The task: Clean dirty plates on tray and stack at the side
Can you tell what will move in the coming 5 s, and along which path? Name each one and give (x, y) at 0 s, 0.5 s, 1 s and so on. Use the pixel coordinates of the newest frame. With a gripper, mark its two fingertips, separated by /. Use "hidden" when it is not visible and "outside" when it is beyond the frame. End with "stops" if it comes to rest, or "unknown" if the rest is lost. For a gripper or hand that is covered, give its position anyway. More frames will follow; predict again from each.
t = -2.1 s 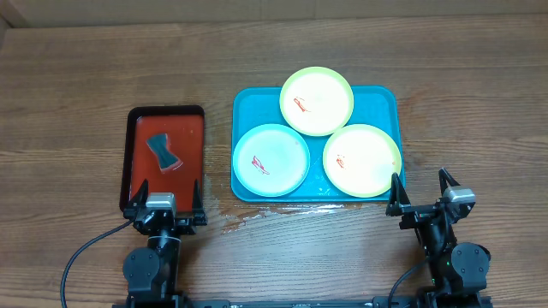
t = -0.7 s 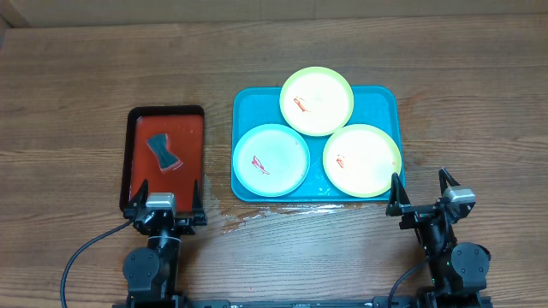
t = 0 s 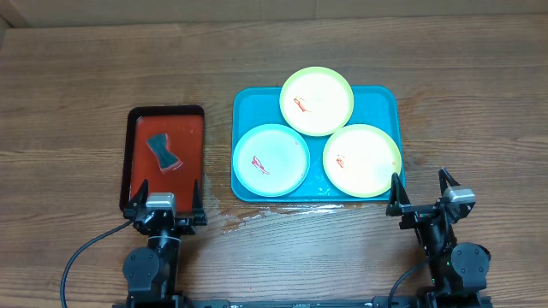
robot's left gripper: (149, 181)/(195, 181) (149, 181)/(195, 181) (137, 167)/(194, 177) (118, 136)/(178, 141) (132, 112)/(179, 106) (138, 144)/(175, 124) (136, 146)/(168, 123) (147, 154)/(170, 134) (147, 155)/(169, 136) (157, 149)/(160, 146) (156, 175)/(181, 154)

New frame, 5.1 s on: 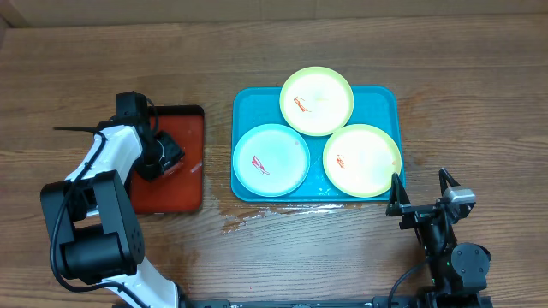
dark green and pink sponge: (164, 157) (164, 158) (160, 150) (160, 149) (181, 142) (226, 128) (281, 155) (276, 157) stops
robot's left gripper: (163, 170)/(177, 158) (151, 173)/(180, 149) (163, 161)/(163, 161) (152, 136)/(152, 136) (165, 145)/(165, 145) (254, 115)/(254, 115) (280, 153)/(280, 153) (257, 136)/(284, 136) (184, 97)/(225, 84) (184, 98)/(224, 85) (184, 103)/(224, 89)
robot's right gripper: (395, 174)/(441, 169) (395, 174)/(441, 169) (395, 174)/(441, 169) (395, 174)/(441, 169) (395, 174)/(441, 169) (395, 174)/(441, 169) (395, 174)/(441, 169) (398, 173)/(444, 169) (412, 175)/(468, 160) (365, 128)/(405, 114) (310, 129)/(332, 123)

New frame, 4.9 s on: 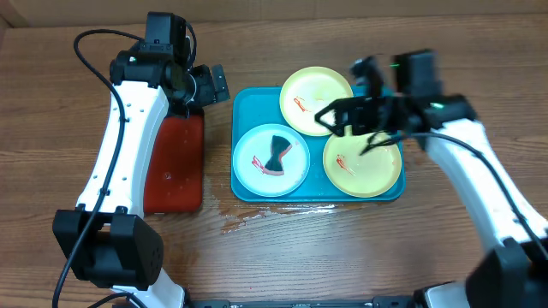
dark green and pink sponge: (277, 156) (277, 156) (277, 156) (277, 156) (277, 156) (275, 156) (271, 157) (267, 156) (257, 155) (257, 157) (260, 159)
robot's left gripper: (184, 104)/(224, 90) (187, 104)/(227, 91) (220, 115)/(246, 108) (261, 135)/(279, 133) (271, 147)/(286, 146) (277, 152)/(278, 152) (251, 153)/(252, 153) (268, 143)/(268, 143) (250, 151)/(250, 151) (263, 143)/(263, 143) (272, 158)/(272, 158)
robot's right gripper: (316, 122)/(340, 116) (306, 141)/(320, 136) (310, 151)/(319, 147) (312, 152)/(314, 151) stops

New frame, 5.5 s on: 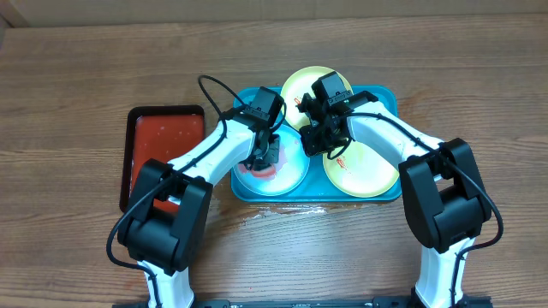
dark green and pink sponge: (264, 161) (259, 151) (272, 157) (252, 150) (212, 142) (172, 133) (157, 129) stops
light blue plate: (271, 160) (272, 160) (272, 161) (272, 156) (276, 134) (279, 111) (282, 100) (272, 116) (312, 121) (392, 108) (455, 100)
robot's left gripper: (259, 155)/(259, 155) (267, 132)/(267, 132) (276, 153)/(276, 153) (243, 142)/(244, 142) (216, 96)/(216, 96) (152, 120)/(153, 120) stops
robot's right gripper: (311, 150)/(311, 149) (311, 150)/(312, 150) (311, 150)/(312, 150) (311, 149)/(311, 149) (318, 133)/(318, 133) (315, 99)/(315, 99) (287, 84)/(287, 84) (287, 89)/(287, 89) (349, 83)/(349, 83) (468, 89)/(468, 89) (496, 111)/(496, 111)

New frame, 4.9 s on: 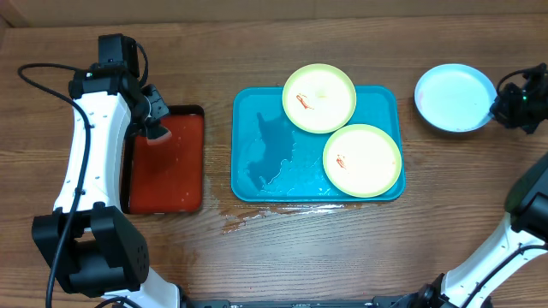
dark green and pink sponge: (157, 129) (157, 129) (157, 127) (158, 127) (158, 127) (159, 127) (163, 125) (186, 117) (210, 119) (172, 129) (174, 140)
light blue plate: (456, 98) (452, 108) stops
yellow-green plate: (319, 98) (319, 98) (319, 98) (319, 98) (319, 98) (315, 99) (309, 102) (297, 115) (288, 127) (280, 126) (278, 123)
robot's left gripper: (151, 122)/(151, 122) (151, 122)/(151, 122) (151, 120)/(151, 120) (152, 120)/(152, 120) (152, 120)/(152, 120) (153, 120)/(153, 120) (156, 118)/(156, 118) (190, 106)/(190, 106) (207, 110)/(207, 110) (170, 122)/(170, 122) (173, 134)/(173, 134)
robot's right gripper: (495, 111)/(495, 111) (488, 115)/(498, 121) (426, 57)/(453, 61) (330, 85)/(353, 67) (339, 82)/(359, 63) (340, 82)/(349, 75) (339, 79)/(339, 79) (333, 102)/(333, 102) (327, 125)/(327, 125) (316, 125)/(324, 124) (316, 114)/(316, 114)

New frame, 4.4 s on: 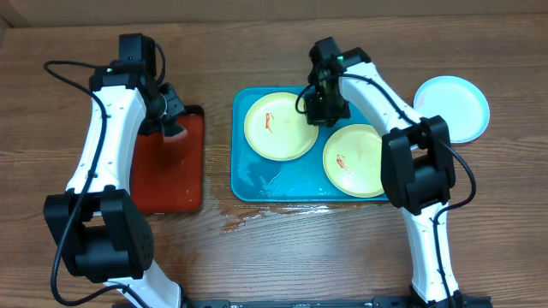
dark green and pink sponge: (172, 127) (174, 138) (175, 147) (178, 139) (202, 122) (243, 127) (260, 130) (263, 121) (272, 129) (255, 123) (225, 98)
yellow-green plate: (281, 127) (279, 123) (277, 122) (275, 130) (270, 142) (268, 138) (269, 135) (275, 134) stops
robot's left gripper: (168, 120)/(169, 120) (174, 132)/(174, 132) (172, 148)/(172, 148) (165, 128)/(166, 128) (207, 114)/(208, 113) (260, 112)/(260, 112) (257, 124)/(257, 124) (260, 101)/(261, 101) (274, 127)/(274, 127) (252, 130)/(252, 130) (220, 93)/(220, 93)
robot's right gripper: (320, 125)/(321, 124) (316, 115)/(317, 115) (315, 115)/(315, 115) (316, 121)/(316, 120) (306, 130)/(306, 130) (305, 128)/(305, 128) (307, 127)/(307, 127) (317, 126)/(317, 126) stops

